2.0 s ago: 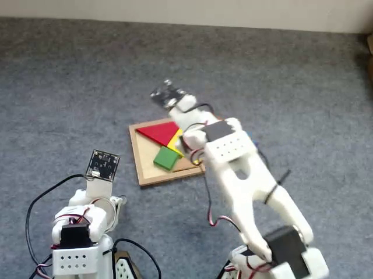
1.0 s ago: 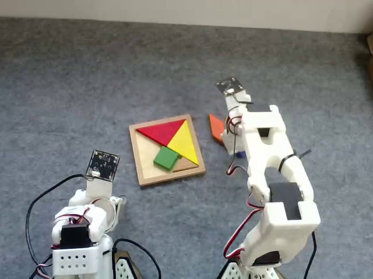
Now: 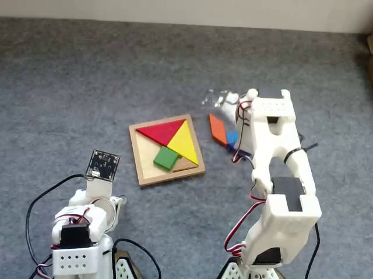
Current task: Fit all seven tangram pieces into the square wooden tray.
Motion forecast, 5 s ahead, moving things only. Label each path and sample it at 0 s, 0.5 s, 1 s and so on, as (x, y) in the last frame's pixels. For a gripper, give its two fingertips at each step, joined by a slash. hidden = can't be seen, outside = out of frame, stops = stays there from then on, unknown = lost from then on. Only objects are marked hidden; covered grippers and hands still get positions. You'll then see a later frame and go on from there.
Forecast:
right gripper: (246, 156)/(258, 142) (247, 156)/(255, 143) (248, 157)/(253, 143) (243, 156)/(250, 144) (206, 163)/(215, 152) (158, 172)/(167, 163) (152, 175)/(161, 165) (151, 174)/(162, 163) (153, 173)/(166, 162) stops

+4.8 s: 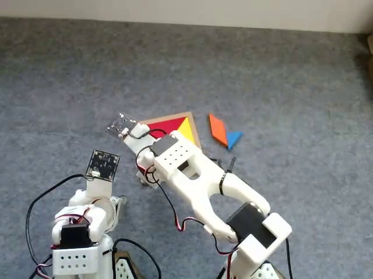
orange parallelogram: (218, 130) (218, 130) (218, 130) (218, 130) (218, 130) (218, 131) (219, 131) (220, 133) (218, 130) (196, 128) (158, 134)
right gripper: (155, 174)/(167, 163) (153, 174)/(166, 163) (196, 148)/(210, 141) (224, 134)/(240, 131) (223, 134)/(240, 131) (217, 131)/(235, 127) (208, 127)/(230, 123) (210, 135)/(228, 130) (212, 129)/(226, 126) (190, 125)/(203, 122) (151, 134)/(164, 127)

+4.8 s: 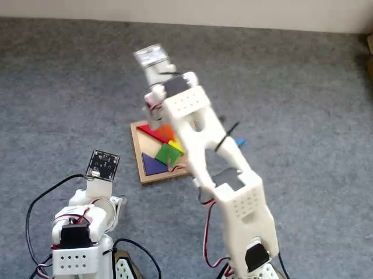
orange parallelogram: (165, 128) (149, 144) (147, 138) (145, 135) (145, 140) (146, 143) (145, 143) (143, 142) (143, 142) (145, 144) (145, 144)
right gripper: (159, 127)/(172, 121) (140, 144)/(153, 137) (139, 141)/(152, 133) (139, 139)/(151, 131) (141, 141)/(155, 131) (151, 130)/(164, 122) (147, 139)/(158, 133) (146, 138)/(157, 132) (144, 138)/(155, 132) (142, 143)/(152, 137) (144, 144)/(153, 138)

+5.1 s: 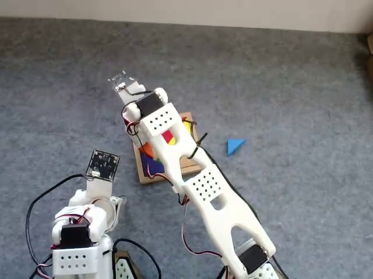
right gripper: (144, 144)/(154, 138) (140, 144)/(150, 138) (142, 146)/(151, 139) (145, 142)/(155, 136) (168, 141)/(178, 136) (200, 141)/(211, 137) (232, 140)/(244, 138) (235, 135)/(249, 139) (229, 139)/(246, 144) (227, 145)/(244, 151) (227, 145)/(244, 148)

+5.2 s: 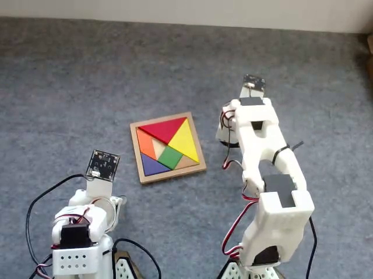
small blue triangle: hidden (234, 134) (235, 135) (239, 144) (240, 149) hidden (232, 141) (233, 141) (232, 143) (233, 142) (235, 141)
right gripper: (227, 144)/(244, 146) (234, 127)/(249, 131) (234, 125)/(250, 126) (233, 144)/(249, 138) (233, 155)/(248, 144) (235, 153)/(248, 142) (232, 138)/(247, 133) (226, 139)/(243, 135) (225, 142)/(240, 137) (227, 142)/(239, 136) (224, 141)/(234, 135)

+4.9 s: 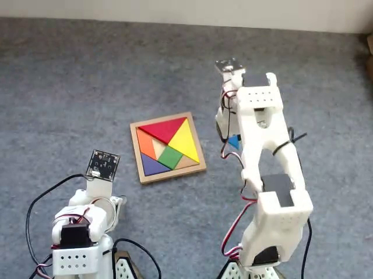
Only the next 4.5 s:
small blue triangle: (235, 141) hidden hidden hidden hidden (157, 148) stops
right gripper: (228, 140)/(240, 134) (204, 145)/(212, 138) (180, 151)/(184, 141) (164, 154)/(166, 143) (161, 154)/(166, 144) (161, 154)/(168, 145) (165, 155)/(173, 147) (166, 151)/(174, 145) (166, 146)/(174, 141) (163, 146)/(171, 140)

